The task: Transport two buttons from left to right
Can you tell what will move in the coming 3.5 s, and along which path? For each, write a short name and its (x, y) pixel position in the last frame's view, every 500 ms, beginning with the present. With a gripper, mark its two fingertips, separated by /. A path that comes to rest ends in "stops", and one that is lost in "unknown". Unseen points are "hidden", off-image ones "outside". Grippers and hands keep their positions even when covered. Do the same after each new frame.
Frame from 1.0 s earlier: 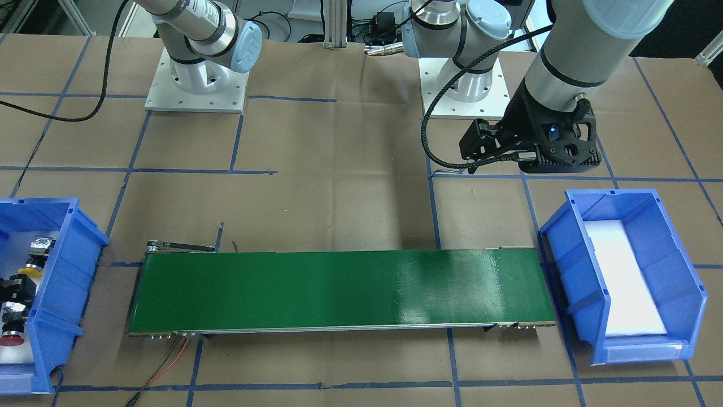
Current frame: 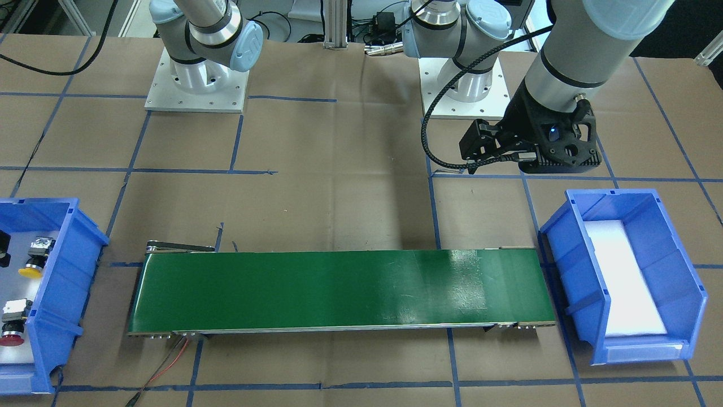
robot's right gripper: (7, 248)/outside (99, 173)/(38, 167) (211, 134)/(154, 128) (221, 129)/(165, 123) (220, 133)/(163, 128) stops

